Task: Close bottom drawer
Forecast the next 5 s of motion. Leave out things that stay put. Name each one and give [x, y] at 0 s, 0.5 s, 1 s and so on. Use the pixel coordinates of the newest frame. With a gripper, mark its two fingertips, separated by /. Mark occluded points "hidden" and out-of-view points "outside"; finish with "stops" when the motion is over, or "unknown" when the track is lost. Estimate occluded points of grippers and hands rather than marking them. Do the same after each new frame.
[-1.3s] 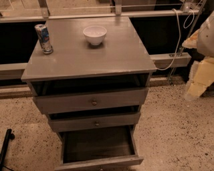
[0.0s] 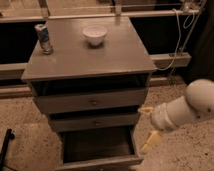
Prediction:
robot gripper: [138, 110]/[141, 153] [135, 115]/[137, 155] [131, 120]/[132, 158] [123, 132]/[123, 167] [118, 140]/[119, 170] [113, 147]/[114, 170] [107, 155]/[109, 170] [103, 166]/[105, 170] [107, 170]/[107, 170] [109, 170]/[109, 170] [111, 169]/[111, 170]

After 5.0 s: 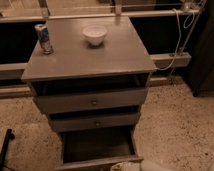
gray wooden drawer with knob: [99, 149] [99, 149] [99, 147] [99, 146] [98, 144] [98, 142] [98, 139] [98, 136] [97, 133] [97, 130] [97, 128]
robot gripper: [111, 169]/[111, 170] [113, 166]/[113, 168] [113, 164]/[113, 166] [111, 162]/[111, 164] [109, 160]/[109, 162] [108, 158]/[108, 159] [107, 153]/[107, 155] [106, 149]/[106, 151] [106, 145]/[106, 147] [105, 141]/[105, 143] [105, 137]/[105, 139]

